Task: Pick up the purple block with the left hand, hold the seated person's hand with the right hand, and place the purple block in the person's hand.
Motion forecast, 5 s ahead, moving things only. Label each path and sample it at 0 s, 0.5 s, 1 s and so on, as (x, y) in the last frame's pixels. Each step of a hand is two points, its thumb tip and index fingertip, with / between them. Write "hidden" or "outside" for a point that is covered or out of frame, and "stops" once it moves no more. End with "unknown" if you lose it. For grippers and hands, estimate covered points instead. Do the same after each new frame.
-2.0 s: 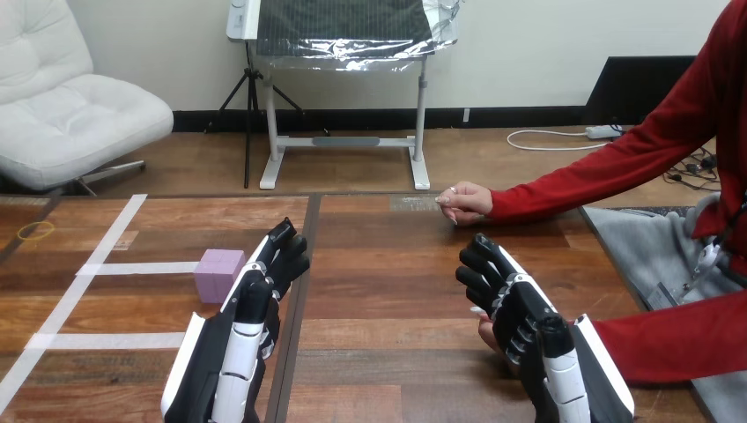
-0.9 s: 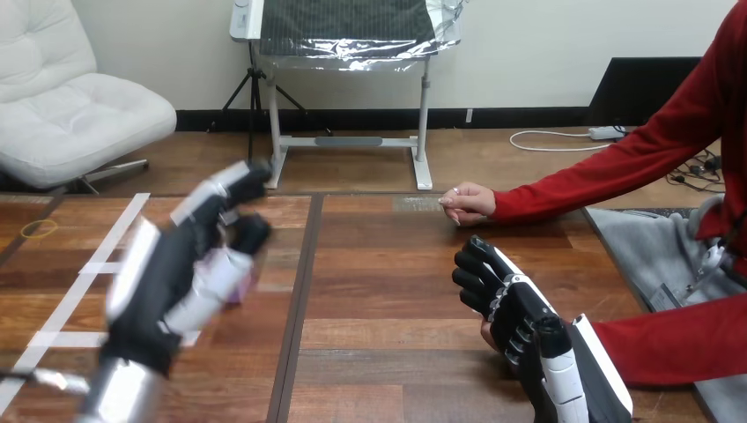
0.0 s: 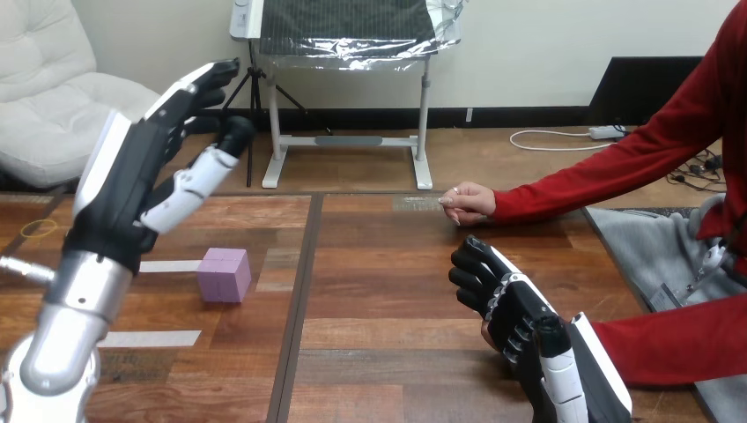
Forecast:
left robot hand: (243, 125)/(236, 64) (286, 165)/(261, 75) (310, 200)/(291, 126) (309, 211)/(292, 144) (302, 211)/(279, 148) (296, 219)/(273, 156) (285, 240)/(266, 186) (272, 259)/(254, 206) (261, 277)/(243, 221) (254, 289)/(239, 228) (251, 296)/(238, 235)
right robot hand: (549, 321)/(469, 240) (544, 321)/(465, 242) (538, 325)/(456, 245) (536, 326)/(452, 248) (534, 326)/(450, 248) (530, 327)/(446, 249) (529, 327)/(444, 250) stops

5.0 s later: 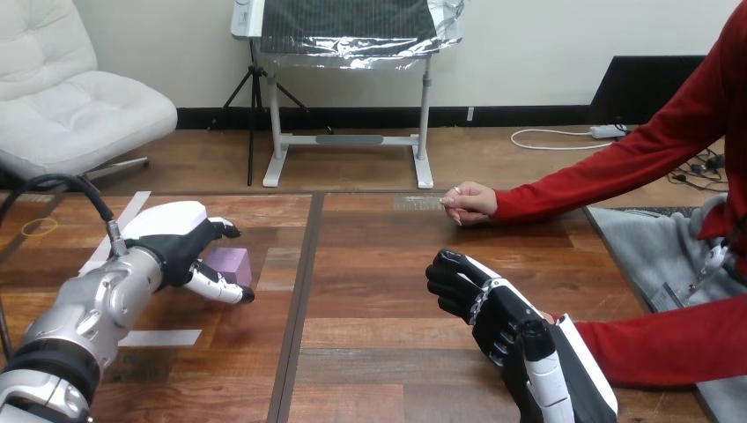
left robot hand: (251, 296)/(238, 235) (252, 303)/(239, 237) (242, 312)/(235, 242) (225, 320)/(231, 245) (226, 314)/(232, 250) (227, 308)/(233, 254) (233, 304)/(234, 258) (242, 305)/(236, 259) (245, 305)/(237, 258) stops
right robot hand: (532, 327)/(441, 254) (532, 327)/(441, 254) (532, 327)/(441, 254) (532, 327)/(441, 254) (533, 327)/(441, 254) (533, 326)/(441, 254) (533, 326)/(441, 254) (533, 326)/(441, 254) (535, 317)/(451, 244) (537, 307)/(463, 232) (544, 288)/(485, 213)

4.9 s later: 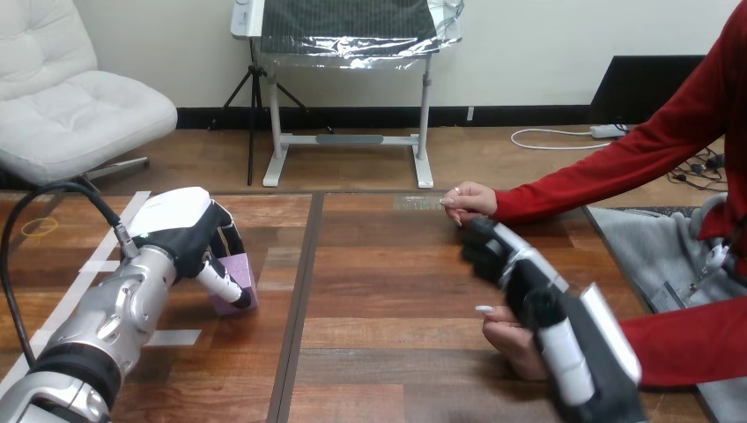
purple block: (232, 285) (238, 281) (246, 275) (257, 268) (268, 261) (268, 261) (272, 256) (275, 250) (276, 246) (277, 243) (278, 240)
left robot hand: (247, 303)/(239, 254) (253, 298)/(243, 249) (261, 292)/(249, 244) (272, 285)/(258, 237) (282, 278)/(267, 230) (282, 278)/(267, 230) (285, 273)/(271, 225) (289, 266)/(274, 219) (290, 262)/(274, 215) (290, 259)/(274, 211) (291, 255)/(274, 208)
right robot hand: (538, 298)/(473, 222) (568, 248)/(533, 175) (584, 229)/(572, 146) (579, 255)/(578, 147) (574, 280)/(585, 148) (587, 311)/(580, 188) (590, 330)/(572, 213) (604, 339)/(578, 228) (608, 354)/(580, 251) (610, 372)/(579, 276) (611, 390)/(579, 302)

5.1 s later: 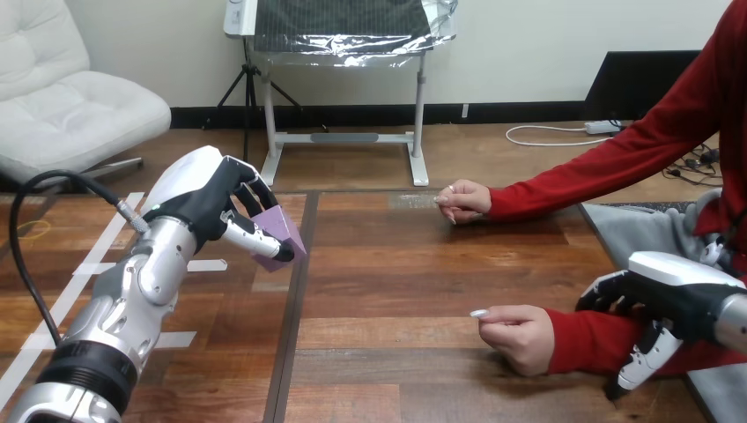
purple block: (278, 240) (281, 237) (283, 238) (284, 244) (284, 239) (285, 234) (289, 228) (293, 223) (296, 217) (331, 219) (361, 225)
left robot hand: (291, 255)/(274, 207) (294, 252)/(277, 204) (297, 253)/(280, 205) (298, 259)/(281, 211) (298, 255)/(281, 207) (298, 250)/(280, 202) (302, 244)/(283, 196) (306, 238)/(286, 190) (310, 233)/(288, 185) (345, 233)/(317, 187) (375, 238)/(347, 194)
right robot hand: (612, 394)/(579, 307) (598, 382)/(569, 299) (586, 371)/(561, 294) (573, 361)/(557, 293) (570, 358)/(564, 290) (567, 355)/(572, 286) (566, 354)/(572, 285) (566, 354)/(571, 283) (565, 353)/(571, 282) (549, 330)/(562, 257) (532, 314)/(547, 242)
person's left hand: (473, 314)/(483, 328) (472, 314)/(483, 328) (471, 314)/(483, 328) (468, 313)/(481, 326) (465, 314)/(479, 327) (462, 316)/(476, 327) (459, 314)/(473, 327) (455, 312)/(469, 326) (452, 311)/(466, 326) (441, 269)/(449, 298) (431, 243)/(429, 287)

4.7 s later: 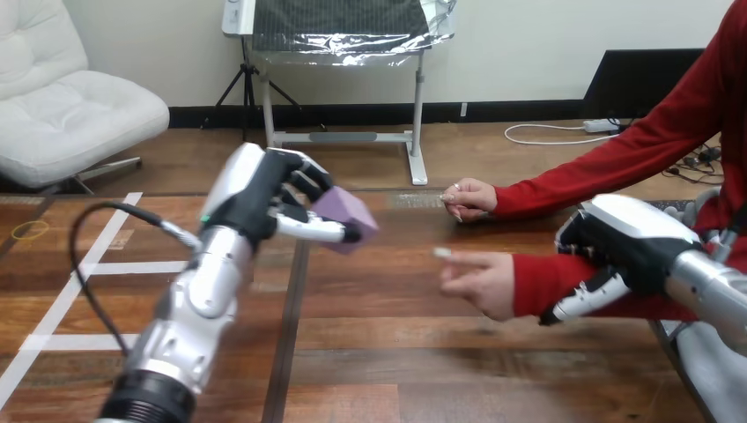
purple block: (344, 220) (372, 229) (399, 238) (410, 238) (411, 233) (414, 231) (418, 231) (420, 228) (422, 222) (423, 216) (424, 231)
left robot hand: (358, 234)/(329, 188) (387, 241)/(359, 197) (415, 247)/(388, 207) (427, 246)/(400, 208) (430, 240)/(400, 204) (432, 238)/(403, 202) (434, 237)/(407, 202) (427, 217)/(410, 192) (413, 184)/(413, 176) (400, 151)/(415, 160) (376, 161)/(403, 175)
right robot hand: (543, 320)/(559, 248) (524, 309)/(540, 239) (506, 299)/(520, 230) (495, 291)/(512, 225) (494, 288)/(513, 222) (496, 288)/(515, 222) (498, 289)/(518, 223) (493, 287)/(514, 220) (484, 282)/(505, 215) (475, 277)/(496, 210) (473, 280)/(494, 210)
person's left hand: (437, 252)/(442, 287) (427, 237)/(420, 287) (417, 221)/(397, 286) (412, 212)/(395, 278) (412, 206)/(402, 270) (414, 204)/(405, 268) (418, 203)/(408, 268) (420, 199)/(410, 265) (423, 193)/(411, 260) (426, 188)/(412, 255) (424, 202)/(414, 269)

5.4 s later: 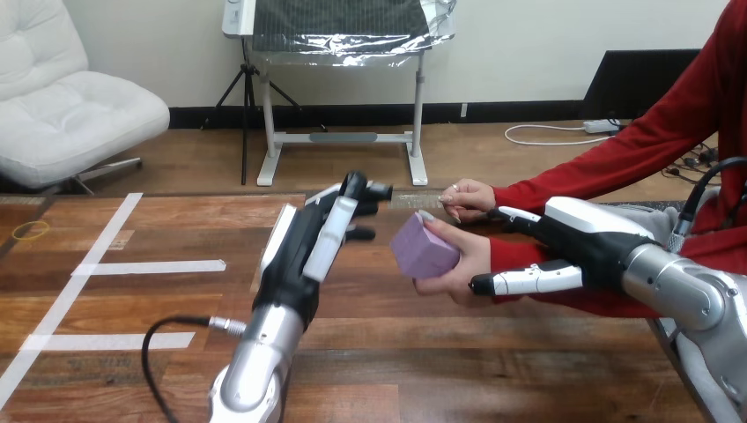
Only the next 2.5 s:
purple block: (424, 247) (425, 251) (426, 251) (442, 270) (467, 285) (479, 286)
left robot hand: (356, 178)/(390, 193) (341, 208)/(377, 220) (309, 236)/(351, 236) (280, 280)/(322, 277) (253, 313)/(294, 277) (229, 337)/(275, 279)
right robot hand: (473, 284)/(494, 211) (470, 277)/(491, 209) (476, 241)/(498, 181) (486, 244)/(475, 183) (510, 300)/(471, 209) (520, 339)/(462, 223)
person's left hand: (421, 217)/(416, 285) (423, 222)/(417, 291) (424, 221)/(418, 291) (442, 237)/(433, 306) (465, 255)/(455, 318) (480, 259)/(464, 314)

